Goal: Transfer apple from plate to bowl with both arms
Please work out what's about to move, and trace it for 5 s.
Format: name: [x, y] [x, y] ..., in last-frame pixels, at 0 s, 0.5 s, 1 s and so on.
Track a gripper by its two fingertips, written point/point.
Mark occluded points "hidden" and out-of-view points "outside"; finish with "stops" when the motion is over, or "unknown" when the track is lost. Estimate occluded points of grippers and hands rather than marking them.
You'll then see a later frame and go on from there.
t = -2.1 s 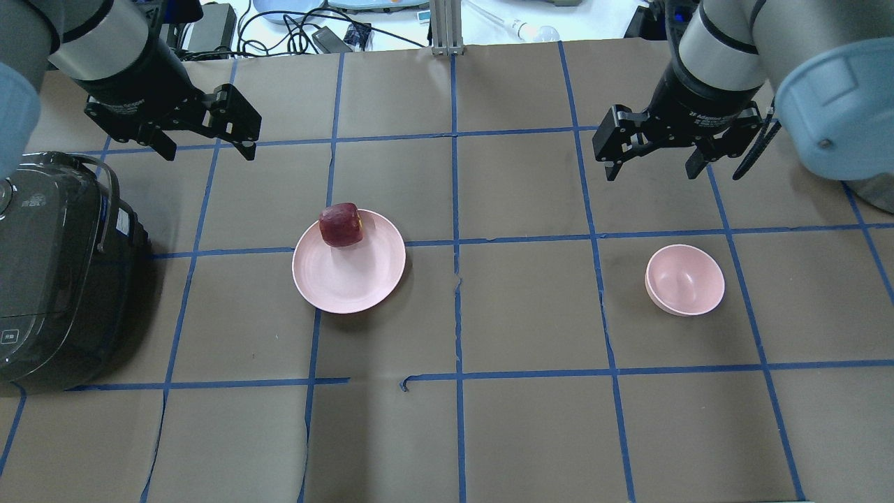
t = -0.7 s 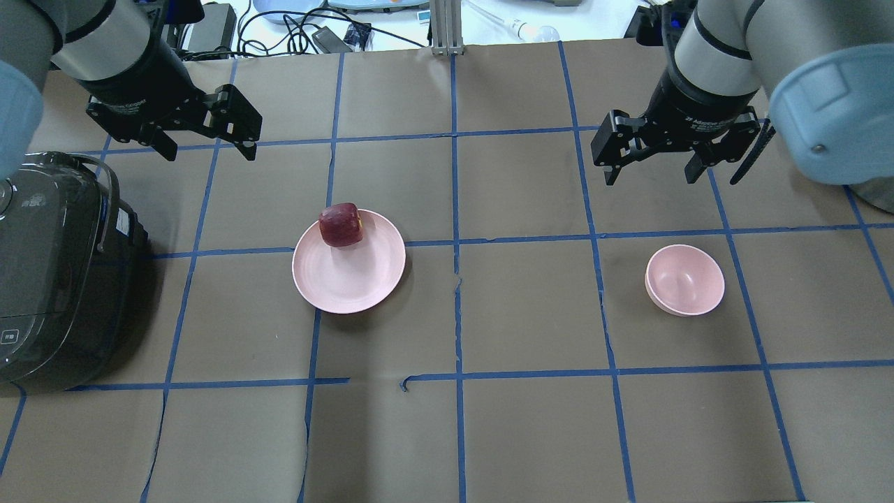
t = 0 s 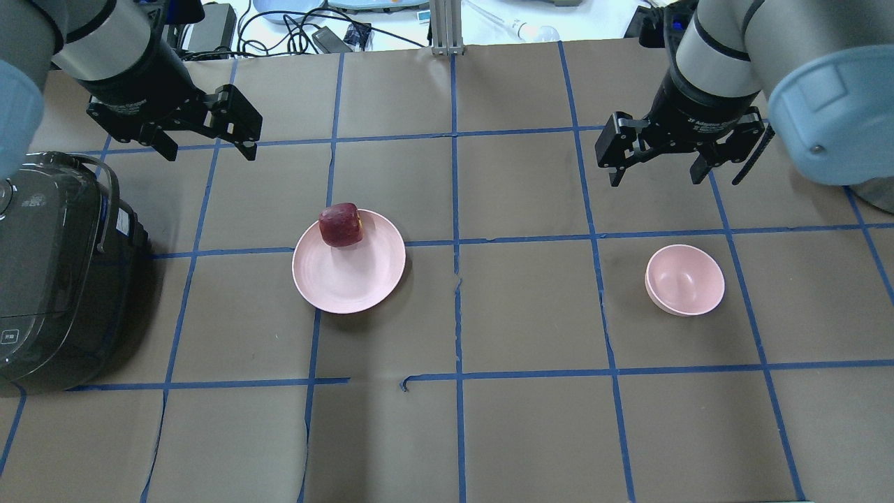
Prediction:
small pink bowl: [684, 279] [684, 279] [684, 279] [684, 279] [684, 279] [684, 279] [684, 279] [684, 275] [669, 261] [607, 251] [556, 260]
robot's left gripper: [179, 156]/[252, 154] [180, 156]/[252, 154] [180, 156]/[252, 154] [181, 156]/[253, 154] [190, 156]/[260, 153] [235, 153]/[299, 148] [293, 171]/[348, 164] [310, 196]/[362, 188] [310, 218]/[360, 209] [316, 229]/[364, 220] [322, 235]/[363, 228]
robot's right gripper: [616, 179]/[690, 178] [618, 180]/[692, 178] [622, 173]/[695, 171] [655, 179]/[724, 182] [706, 223]/[766, 227] [696, 265]/[750, 267] [694, 277]/[734, 280] [710, 285]/[713, 286] [706, 265]/[709, 266] [642, 257]/[644, 257] [557, 269]/[560, 269]

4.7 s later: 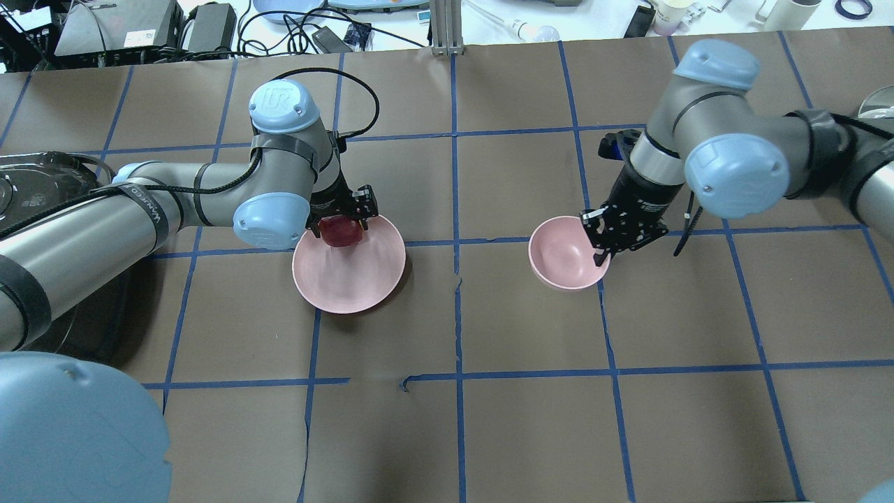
dark red apple: [341, 225] [341, 217] [341, 208] [366, 210] [428, 228] [494, 251] [513, 278] [514, 286] stops
small pink bowl: [568, 253] [545, 266] [522, 279] [510, 285] stops
robot's left gripper: [320, 233]/[364, 225] [323, 231]/[360, 225] [320, 216]/[358, 210] [341, 213]/[381, 207] [409, 234]/[450, 226] [469, 257]/[510, 246] [491, 285]/[531, 275] [487, 291]/[531, 281] [450, 269]/[504, 259] [346, 225]/[403, 218] [267, 171]/[330, 161]
robot's right gripper: [597, 261]/[600, 261] [544, 279]/[547, 280] [539, 292]/[545, 292] [533, 264]/[572, 266] [593, 205]/[653, 207] [639, 155]/[710, 159] [645, 148]/[720, 153] [641, 153]/[716, 157] [630, 157]/[704, 159] stops

